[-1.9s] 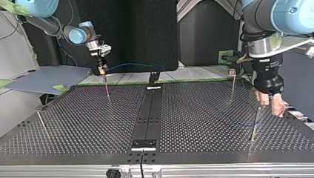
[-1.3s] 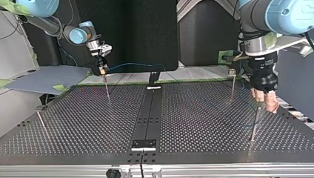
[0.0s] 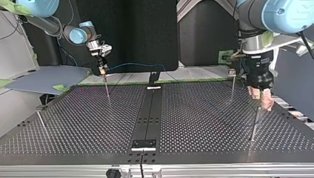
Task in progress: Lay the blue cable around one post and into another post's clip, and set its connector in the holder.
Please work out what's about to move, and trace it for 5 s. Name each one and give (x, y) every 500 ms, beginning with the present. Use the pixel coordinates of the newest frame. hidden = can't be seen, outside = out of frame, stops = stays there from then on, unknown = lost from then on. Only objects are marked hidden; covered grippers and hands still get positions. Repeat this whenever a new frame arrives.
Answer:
robot's left gripper: (260, 94) (227, 84) (209, 70) (199, 55) (187, 53) (172, 47) (159, 37) (142, 36) (141, 49) (137, 51) (132, 52)

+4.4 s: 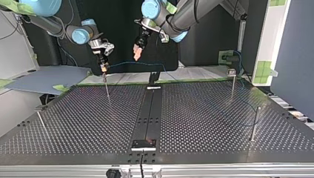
robot's left gripper: (137, 51) (133, 52) (130, 53) (136, 51) (132, 51) (133, 55) (134, 60) (132, 61) (129, 63) (125, 63) (120, 65)
robot's right gripper: (105, 68) (105, 68) (105, 68) (106, 68) (105, 68) (106, 67) (106, 67) (104, 67) (99, 70) (94, 74) (88, 76)

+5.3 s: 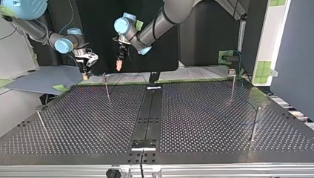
robot's left gripper: (119, 65) (119, 59) (122, 66) (129, 70) (129, 70) (122, 67) (118, 66) (119, 68) (122, 70) (121, 73) (123, 74)
robot's right gripper: (87, 76) (87, 75) (89, 73) (92, 73) (94, 72) (89, 72) (83, 74) (80, 74) (80, 77) (79, 78) (78, 79)

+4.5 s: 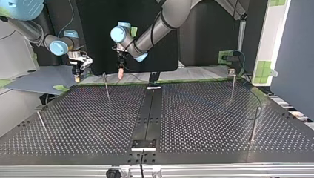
robot's left gripper: (121, 73) (123, 74) (122, 75) (123, 74) (121, 72) (116, 71) (117, 63) (117, 63) (121, 63) (121, 63) (128, 70)

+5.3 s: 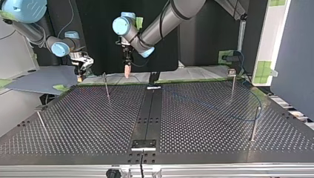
robot's left gripper: (127, 69) (120, 53) (129, 55) (142, 63) (157, 67) (178, 69) (190, 64) (202, 67) (218, 80) (245, 84) (256, 86)

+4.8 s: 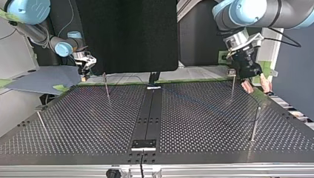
blue cable with connector: (198, 100) (198, 101) (198, 101) (198, 101) (198, 102) (198, 103) (198, 106) (197, 106) (195, 105) (192, 104) (190, 104)
robot's left gripper: (255, 84) (256, 90) (255, 93) (252, 96) (253, 105) (258, 114) (263, 122) (262, 120) stops
robot's right gripper: (85, 78) (86, 78) (87, 77) (87, 77) (87, 78) (88, 78) (88, 78) (88, 78) (80, 78) (75, 81) (70, 84)

